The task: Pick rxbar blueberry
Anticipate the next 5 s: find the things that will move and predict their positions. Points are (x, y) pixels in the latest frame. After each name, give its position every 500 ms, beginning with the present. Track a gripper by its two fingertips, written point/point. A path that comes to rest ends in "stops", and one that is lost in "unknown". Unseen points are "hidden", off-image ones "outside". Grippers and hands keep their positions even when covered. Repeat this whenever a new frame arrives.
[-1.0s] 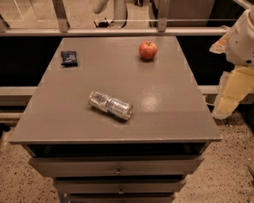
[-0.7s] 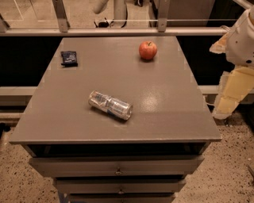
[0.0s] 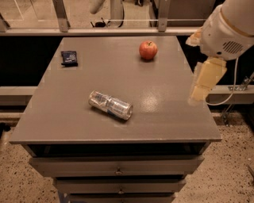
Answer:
robot gripper: (194, 103)/(187, 42) (164, 83)/(161, 32) (147, 71)/(150, 23) (134, 69)/(140, 25) (116, 63)/(127, 27) (99, 61)/(114, 30) (83, 63)/(99, 34) (67, 65)/(84, 37) (60, 68)/(78, 40) (59, 70)/(76, 42) (59, 71)/(76, 43)

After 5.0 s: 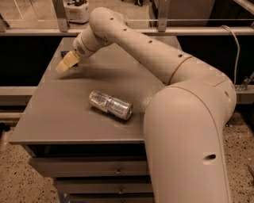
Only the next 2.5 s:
dark blue rxbar wrapper: (69, 59) (69, 59) (69, 59) (69, 58) (67, 57) (67, 49)
robot gripper: (59, 71)/(76, 43) (61, 70)/(78, 44) (64, 69)/(78, 49) (68, 66)/(76, 54) (70, 63)/(74, 58) (69, 45)/(72, 41)

